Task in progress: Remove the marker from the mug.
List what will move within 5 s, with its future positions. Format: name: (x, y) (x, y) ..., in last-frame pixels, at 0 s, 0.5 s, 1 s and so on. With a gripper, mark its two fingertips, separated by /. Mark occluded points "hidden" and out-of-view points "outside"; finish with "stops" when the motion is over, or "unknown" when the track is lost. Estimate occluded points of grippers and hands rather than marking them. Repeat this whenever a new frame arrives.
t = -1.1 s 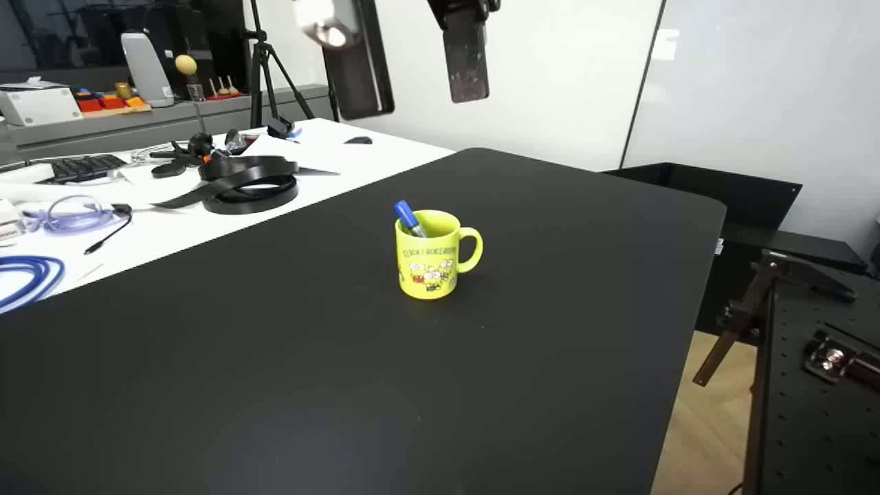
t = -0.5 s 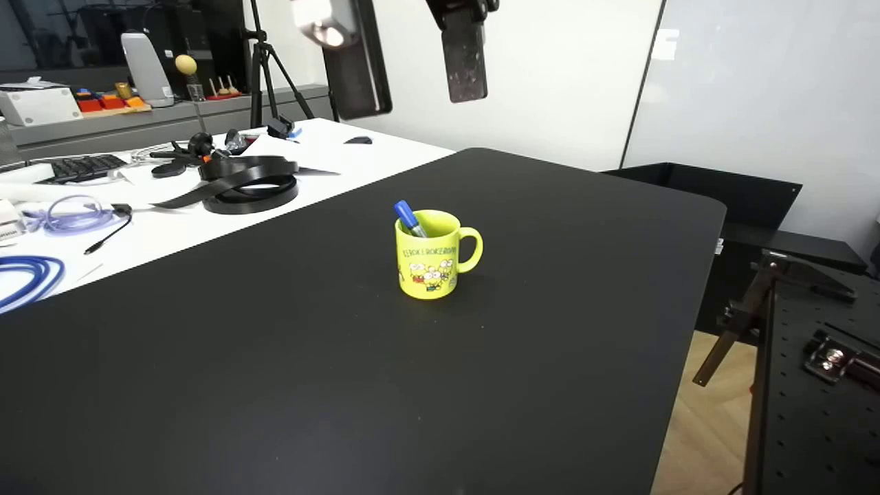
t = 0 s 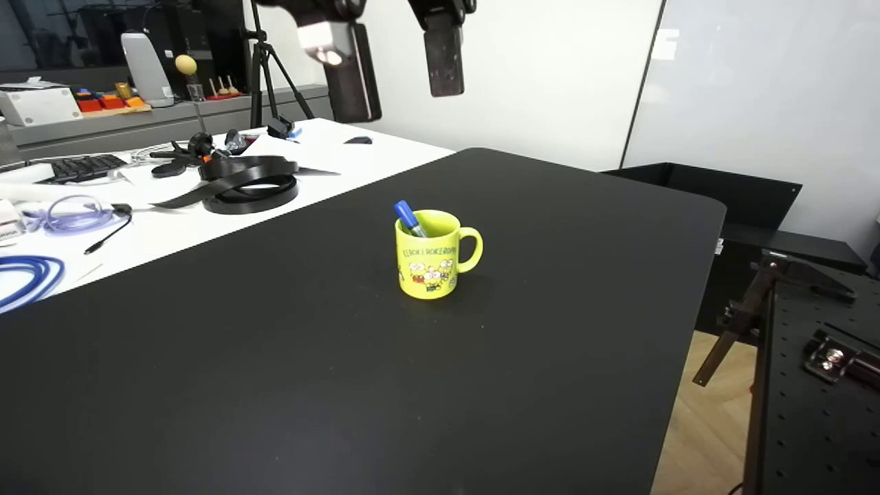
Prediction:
blue-capped marker: (425, 242) (425, 242) (425, 242) (425, 242) (425, 242) (425, 242) (425, 242) (426, 242) (416, 219) (417, 193) (416, 210)
gripper: (442, 94)/(360, 117) (402, 123)/(341, 150) (388, 133)/(328, 161) (430, 129)/(379, 153) (440, 156)/(393, 183) (427, 176)/(382, 206) (418, 196)/(392, 216) (415, 208)/(406, 215) (399, 183)/(389, 190) (397, 135)/(386, 143) (394, 157)/(384, 165)

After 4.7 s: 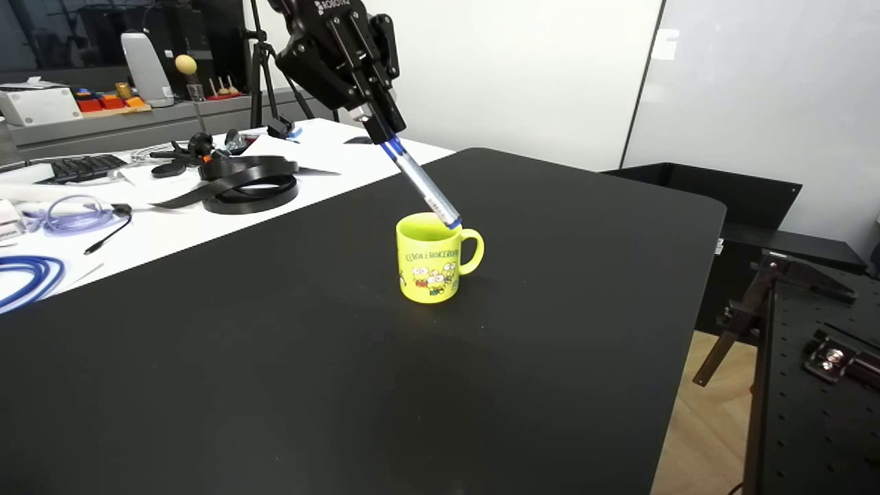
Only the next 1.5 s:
blue-capped marker: (419, 182) (414, 234) (408, 286) (403, 336)
gripper: (394, 133)/(384, 141) (399, 189)/(391, 197) (407, 242)/(400, 251) (408, 261)/(393, 284)

